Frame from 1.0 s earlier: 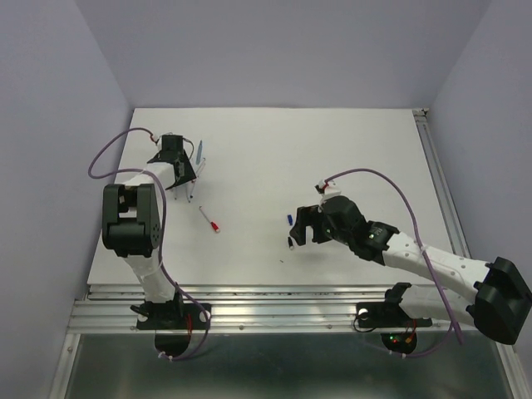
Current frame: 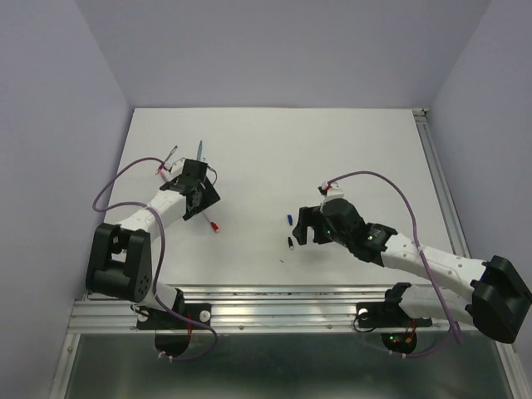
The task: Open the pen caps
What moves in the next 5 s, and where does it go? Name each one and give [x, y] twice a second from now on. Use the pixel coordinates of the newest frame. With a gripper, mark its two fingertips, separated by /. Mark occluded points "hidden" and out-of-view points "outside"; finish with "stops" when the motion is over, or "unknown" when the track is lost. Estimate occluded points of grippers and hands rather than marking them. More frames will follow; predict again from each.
white pen body: [206, 216] [206, 216] [220, 212] [248, 203] [252, 204] [248, 198] [214, 161] [218, 185] [216, 200] [214, 207] [208, 204]
red pen cap: [215, 227] [213, 228] [228, 225] [255, 218] [258, 219] [259, 225] [259, 265] [292, 240] hidden [302, 249] [302, 249]
robot's left gripper: [194, 212]/[213, 201] [204, 213]/[205, 212] [221, 209]/[221, 209] [246, 198]/[246, 198] [250, 200]/[250, 200] [254, 195]/[254, 195] [205, 151]/[205, 151] [217, 185]/[217, 185] [218, 202]/[218, 202] [213, 199]/[213, 199] [200, 196]/[200, 196]
robot's right gripper: [294, 230]/[319, 226] [295, 229]/[321, 225] [290, 229]/[314, 224] [261, 236]/[280, 231] [249, 225]/[254, 224] [258, 225]/[259, 224] [254, 273]/[255, 271] [294, 242]/[296, 242] [301, 248]/[308, 247] [296, 237]/[319, 234] [298, 233]/[323, 230]

